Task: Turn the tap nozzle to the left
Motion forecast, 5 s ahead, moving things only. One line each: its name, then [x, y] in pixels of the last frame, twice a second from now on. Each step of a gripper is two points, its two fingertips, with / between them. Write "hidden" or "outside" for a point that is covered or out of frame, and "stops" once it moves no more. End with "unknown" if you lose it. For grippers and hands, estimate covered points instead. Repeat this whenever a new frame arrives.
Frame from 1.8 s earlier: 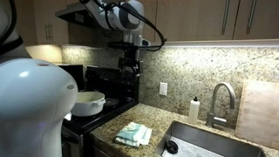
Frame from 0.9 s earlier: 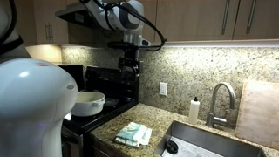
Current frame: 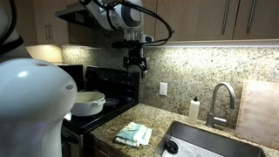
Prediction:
gripper: [143, 78]/[130, 76] [165, 74]/[151, 74] [167, 75]/[153, 75] [171, 85]/[157, 84] [186, 97]/[171, 95] [199, 96]/[181, 96] [199, 96]/[181, 96] [221, 89]/[201, 90] [245, 88]/[221, 90] [229, 85]/[209, 87] [230, 86]/[210, 88]

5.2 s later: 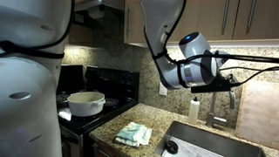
gripper: [230, 90]/[210, 91] [264, 102]/[236, 102] outside/[262, 130] outside/[265, 150] outside/[246, 155] outside [268, 141]/[238, 142] [232, 113]/[212, 115] [217, 95]/[200, 99] [218, 93]/[202, 96] [230, 98]/[212, 101]

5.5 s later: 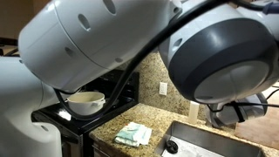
gripper: [233, 92]/[215, 95] [228, 93]/[211, 97] [201, 101]/[187, 102] [212, 97]/[196, 100] [236, 93]/[217, 96] [254, 93]/[232, 96] [235, 100]/[216, 101] [225, 97]/[208, 98] [197, 99]/[183, 99] [193, 97]/[179, 96] [213, 97]/[196, 97]

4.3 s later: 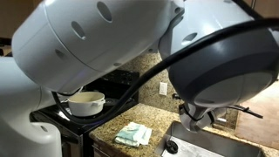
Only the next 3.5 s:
gripper: [190, 98]/[177, 98] [203, 95]/[187, 96] [224, 98]/[205, 98] [240, 97]/[218, 97] [237, 95]/[216, 95] [237, 95]/[216, 96] [226, 97]/[207, 97] unknown

